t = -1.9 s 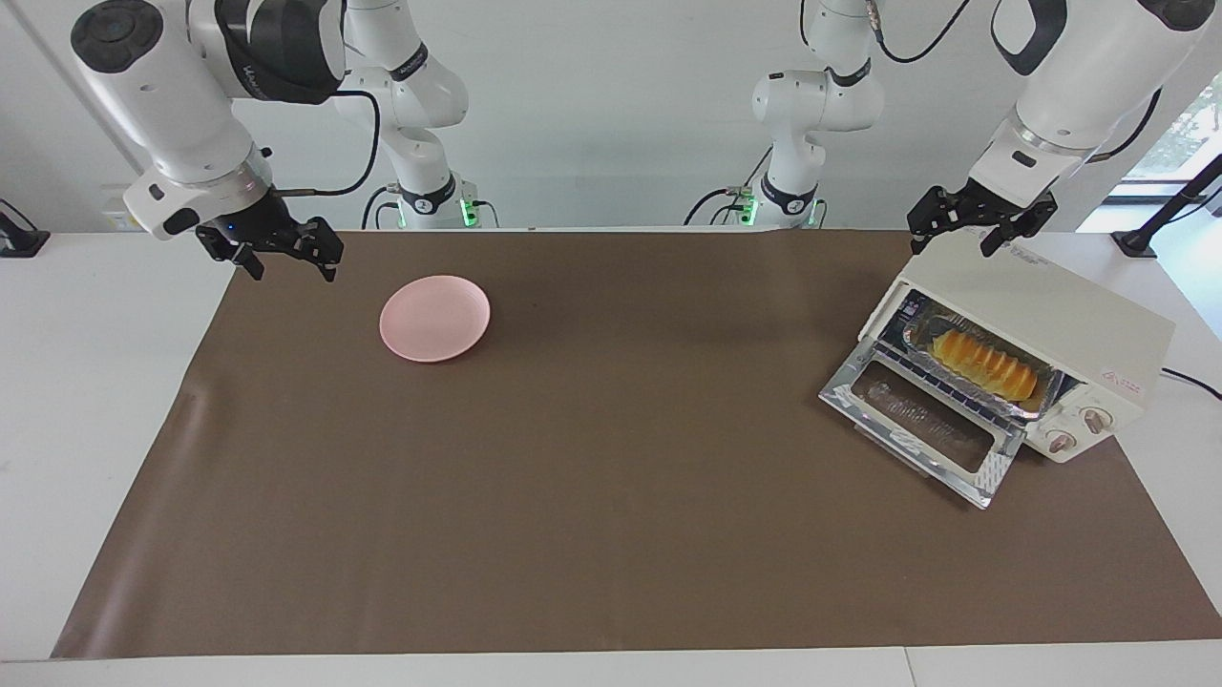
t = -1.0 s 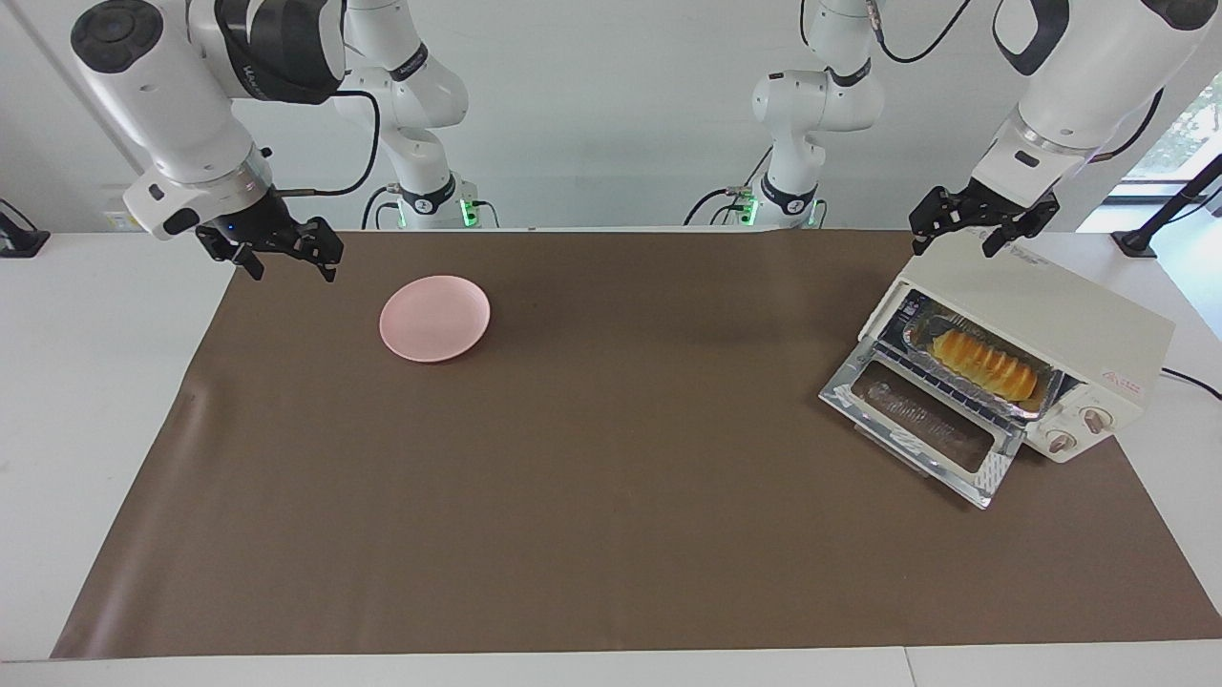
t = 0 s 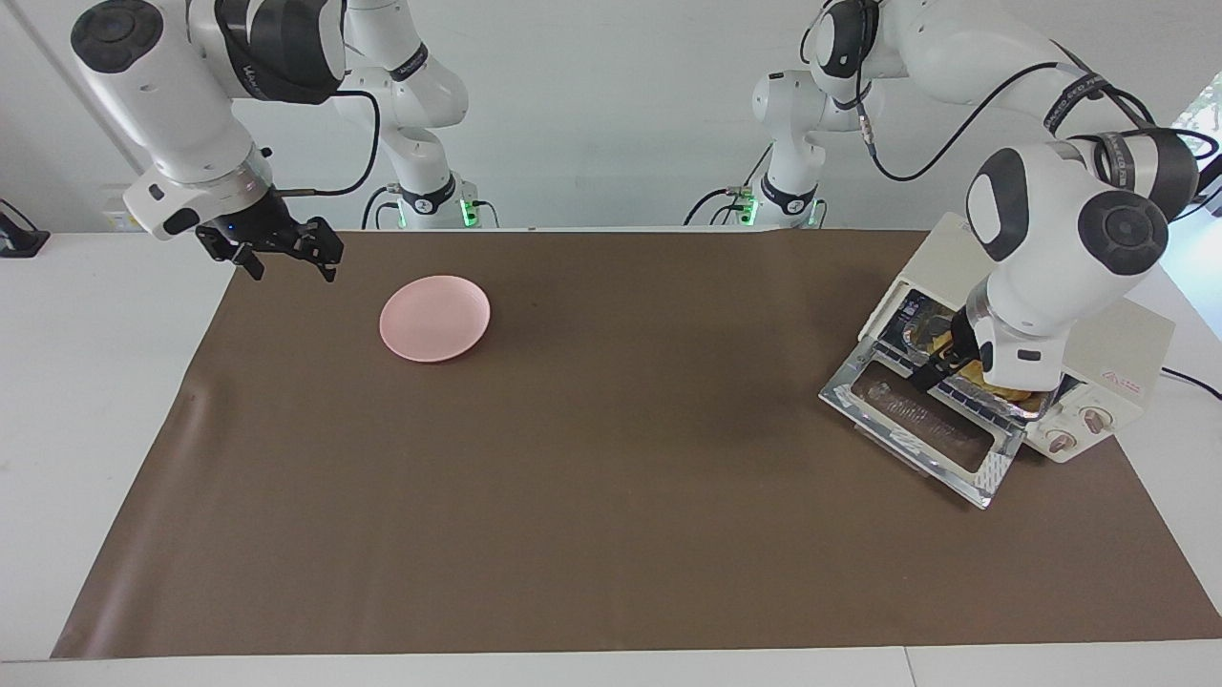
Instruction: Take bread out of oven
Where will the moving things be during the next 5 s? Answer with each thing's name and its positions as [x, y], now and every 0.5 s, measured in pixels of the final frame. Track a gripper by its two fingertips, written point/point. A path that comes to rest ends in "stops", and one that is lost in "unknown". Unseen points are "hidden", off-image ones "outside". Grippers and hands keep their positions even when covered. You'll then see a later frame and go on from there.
foil tray: [980, 363] [980, 363] [980, 363] [980, 363] [980, 363] [980, 363] [980, 363] [980, 363] [979, 363] [931, 395] [806, 398]
golden ridged bread: [983, 365] [983, 365] [983, 365] [983, 365] [983, 365] [983, 365] [983, 365] [983, 365] [982, 365] [933, 401] [807, 409]
robot's left gripper: [919, 378]/[966, 343] [949, 417]/[976, 366] [946, 426]/[968, 373] [929, 422]/[952, 372] [933, 424]/[955, 374] [935, 426]/[956, 377] [947, 415]/[969, 369] [951, 400]/[958, 384] [954, 404]/[955, 403] [905, 437]/[905, 436] [774, 432]/[775, 431]

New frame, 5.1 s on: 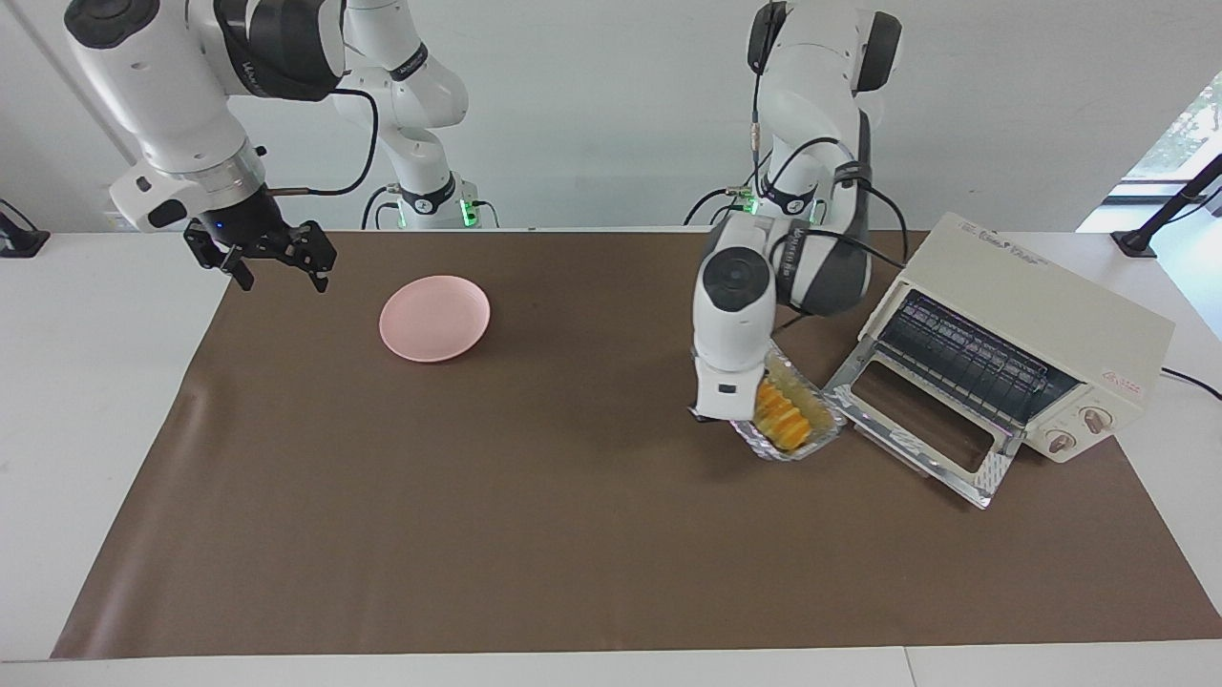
foil tray: [777, 399] [674, 370] [626, 374] [621, 377] [606, 377] stops
golden ridged bread: [777, 410] [667, 384] [621, 387] [616, 390] [604, 390] stops
robot's left gripper: [729, 418]/[730, 418] [614, 386]/[614, 386] [577, 388]/[578, 388] [573, 393]/[574, 393] [558, 397]/[561, 395] [549, 411]/[589, 393] [720, 345]/[776, 324] [865, 306]/[923, 292] [935, 287]/[996, 282] [965, 279]/[1024, 275] [934, 279]/[995, 279]
robot's right gripper: [250, 284]/[320, 286] [252, 280]/[323, 281] [260, 282]/[328, 283] [258, 284]/[325, 286] [239, 282]/[307, 279] [253, 287]/[321, 280] [355, 321]/[420, 304] [466, 347]/[522, 330] [489, 367]/[542, 352] [484, 383]/[537, 367] [523, 390]/[574, 374]

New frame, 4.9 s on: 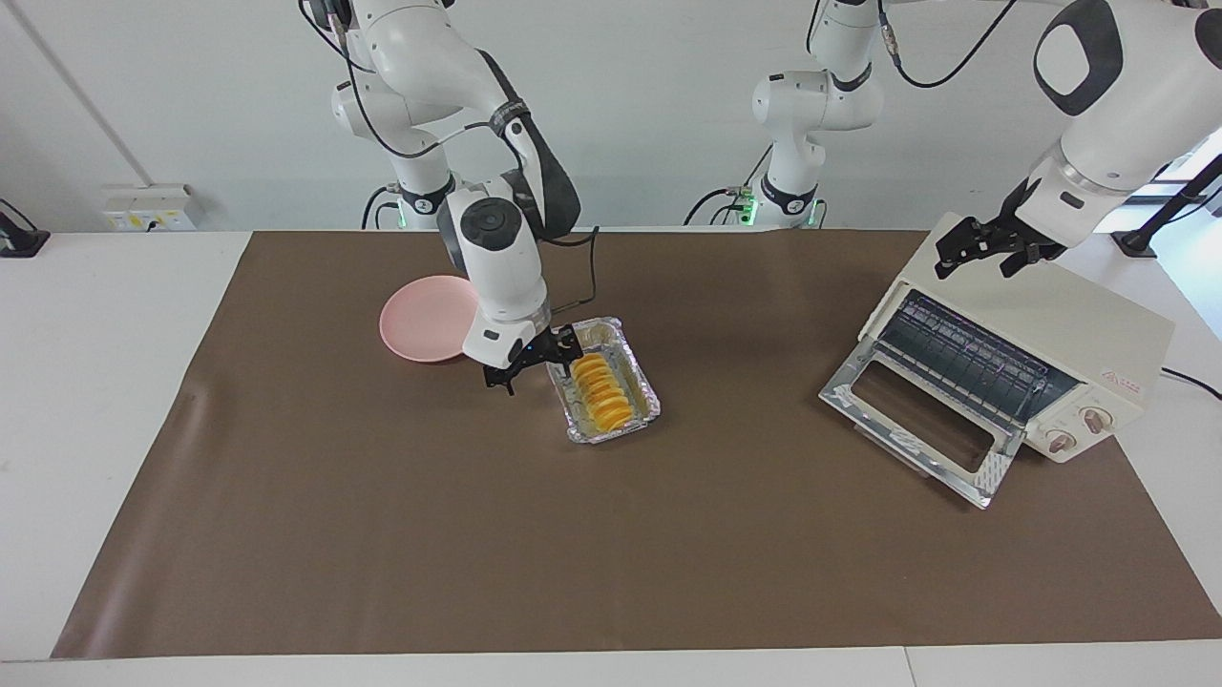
foil tray: [598, 380] [598, 380] [597, 380] [589, 385] [553, 402] [434, 420] [410, 434] stops
golden ridged bread: [601, 391] [601, 391] [600, 392] [592, 396] [551, 413] [439, 433] [415, 446] stops
robot's right gripper: [512, 391]/[564, 375] [523, 399]/[571, 385] [528, 401]/[566, 390] [544, 398]/[552, 396] [515, 408]/[517, 408] [391, 424]/[392, 424] [373, 436]/[374, 436] [376, 432]/[377, 432] [351, 427]/[388, 422] [365, 425]/[418, 417] [376, 427]/[428, 419]

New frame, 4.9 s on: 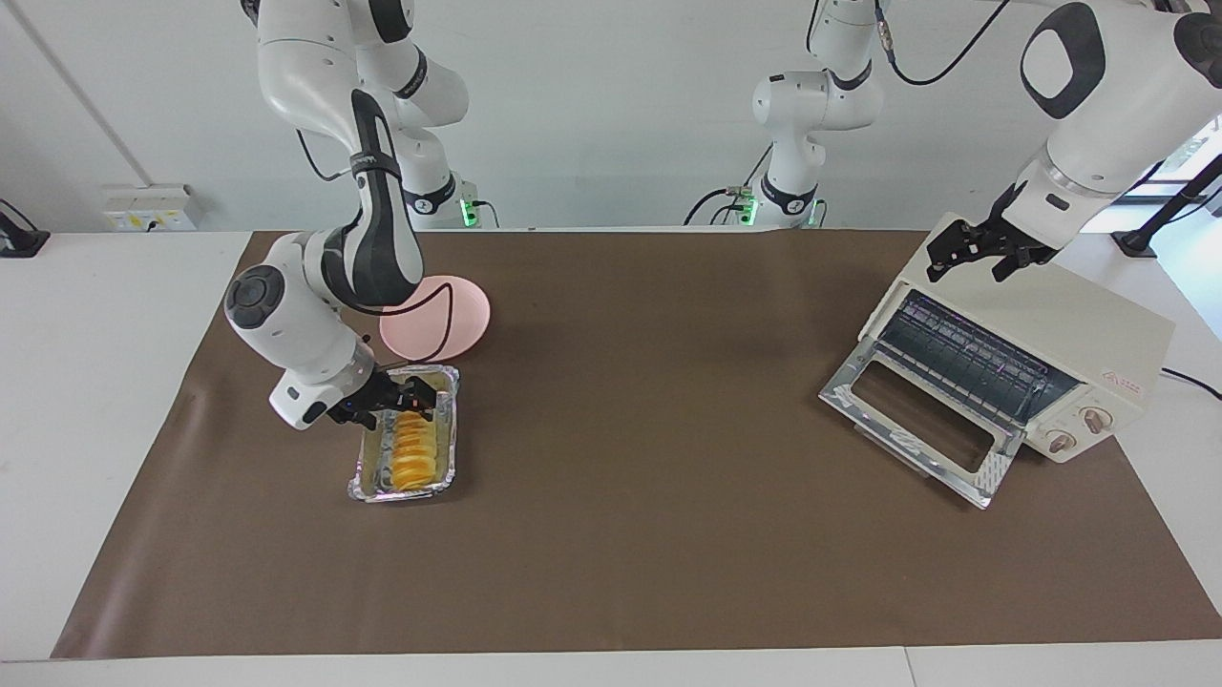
golden ridged bread: [412, 445] [412, 445] [403, 440] [395, 431] [409, 349] [420, 301] [426, 305] [434, 317] stops
robot's right gripper: [375, 426]/[428, 418] [387, 428]/[427, 422] [404, 426]/[412, 425] [390, 397]/[395, 396] [405, 319]/[410, 318] [420, 270]/[425, 270] [423, 287]/[428, 287] [434, 298]/[439, 298] [402, 297]/[442, 294] [301, 264]/[364, 260] [237, 251]/[307, 250]

